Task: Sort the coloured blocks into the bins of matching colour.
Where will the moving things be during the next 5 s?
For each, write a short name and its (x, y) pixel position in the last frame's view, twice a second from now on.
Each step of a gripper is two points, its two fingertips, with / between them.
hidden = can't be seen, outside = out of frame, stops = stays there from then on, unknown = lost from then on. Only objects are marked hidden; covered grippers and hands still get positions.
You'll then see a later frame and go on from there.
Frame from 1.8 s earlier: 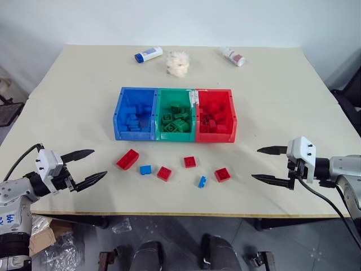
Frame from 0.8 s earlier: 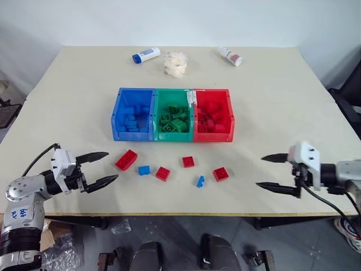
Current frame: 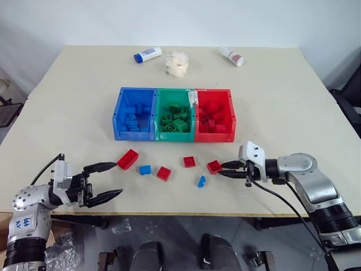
red square block: (214, 167) (209, 166) (208, 165) (210, 164) (212, 117) (209, 112) (206, 116) (206, 116) (204, 116) (200, 115) (200, 115)
narrow blue block: (202, 182) (201, 182) (201, 182) (210, 179) (213, 179) (213, 179) (213, 179) (213, 176) (187, 156) (143, 126) (125, 113)
left gripper: (117, 164)/(123, 190) (120, 159)/(126, 185) (120, 158)/(127, 184) (120, 156)/(127, 182) (123, 151)/(130, 176) (126, 151)/(132, 176) (125, 153)/(130, 178) (124, 157)/(129, 182) (125, 156)/(131, 182) (125, 151)/(133, 177) (126, 150)/(134, 176)
right gripper: (221, 165)/(218, 172) (217, 160)/(215, 169) (205, 153)/(201, 172) (202, 155)/(198, 169) (212, 106)/(202, 119) (229, 122)/(219, 143) (236, 153)/(230, 178) (220, 167)/(219, 183) (185, 142)/(181, 154) (142, 95)/(135, 114) (149, 104)/(141, 128)

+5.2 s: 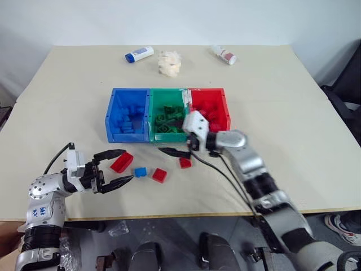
red square block: (185, 163) (186, 163) (190, 152) (195, 139) (206, 109) (210, 125) (206, 124) stops
red square block: (160, 176) (161, 175) (161, 175) (161, 175) (160, 175) (162, 175) (160, 175) (162, 175) (162, 174) (167, 167) (208, 105)
left gripper: (126, 151)/(134, 176) (126, 155)/(133, 180) (126, 156)/(133, 181) (126, 156)/(133, 182) (127, 156)/(135, 182) (129, 154)/(136, 180) (128, 156)/(134, 182) (125, 163)/(131, 189) (121, 165)/(128, 192) (122, 160)/(130, 186) (131, 156)/(138, 182)
right gripper: (165, 123)/(158, 148) (224, 160)/(220, 183) (215, 149)/(211, 169) (204, 134)/(199, 149) (206, 101)/(196, 114) (215, 112)/(202, 133) (234, 154)/(231, 180) (184, 156)/(181, 182) (157, 161)/(153, 183) (161, 160)/(159, 172) (208, 98)/(199, 107)

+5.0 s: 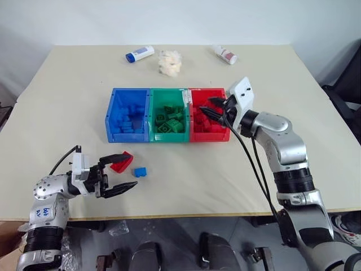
red square block: (201, 117) (204, 117) (200, 117) (203, 117) (206, 117) (210, 118) (211, 118) (210, 118) stops
red square block: (206, 124) (209, 124) (206, 124) (208, 124) (211, 125) (215, 125) (216, 126) (215, 125) stops
red square block: (208, 105) (204, 124) (199, 124) (202, 125) (204, 125) stops
long red block: (122, 162) (124, 162) (121, 163) (125, 160) (130, 157) (135, 155) stops
narrow blue block: (125, 112) (126, 112) (124, 113) (127, 112) (130, 112) (134, 111) (135, 111) (134, 111) stops
small blue block: (140, 172) (142, 172) (139, 172) (142, 171) (144, 171) (147, 169) (148, 169) (147, 170) (147, 171) (133, 118) (142, 120)
left gripper: (131, 156)/(138, 182) (133, 154)/(138, 180) (107, 159)/(125, 178) (119, 158)/(135, 177) (130, 156)/(145, 176) (140, 154)/(153, 175) (141, 155)/(154, 177) (145, 160)/(153, 180) (151, 165)/(154, 174) (131, 112)/(141, 120) (122, 114)/(138, 130)
right gripper: (208, 98)/(199, 107) (217, 105)/(205, 126) (224, 145)/(226, 169) (225, 146)/(227, 172) (226, 147)/(229, 174) (227, 149)/(230, 177) (228, 148)/(230, 176) (228, 147)/(229, 175) (231, 148)/(230, 176) (233, 141)/(230, 169) (231, 131)/(226, 158)

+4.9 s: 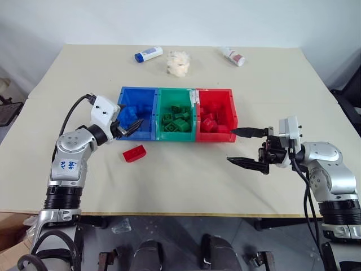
long red block: (134, 154) (133, 154) (132, 154) (132, 154) (143, 150) (183, 114) (207, 143) (209, 155) (210, 155) (207, 154) (203, 153)
left gripper: (126, 104)/(143, 119) (103, 151)/(117, 172) (109, 154)/(121, 176) (126, 148)/(134, 164) (145, 144)/(149, 155) (185, 108)/(191, 121) (204, 91)/(215, 114) (170, 118)/(174, 144) (131, 153)/(134, 181) (138, 160)/(141, 187) (142, 161)/(146, 189)
right gripper: (231, 131)/(226, 158) (231, 130)/(228, 157) (231, 129)/(228, 156) (231, 132)/(229, 159) (238, 135)/(233, 160) (251, 134)/(241, 155) (252, 134)/(240, 155) (251, 141)/(241, 164) (256, 153)/(249, 175) (227, 151)/(218, 170) (209, 147)/(202, 163)

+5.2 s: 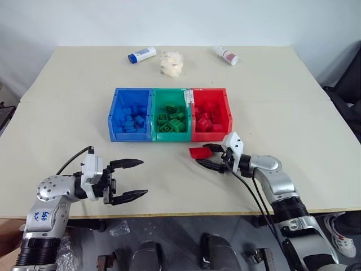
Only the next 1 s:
long red block: (201, 153) (198, 147) (209, 112)
left gripper: (144, 162)/(148, 190) (144, 159)/(148, 187) (143, 152)/(149, 179)
right gripper: (202, 146)/(195, 160) (204, 143)/(196, 154) (221, 99)/(207, 113)

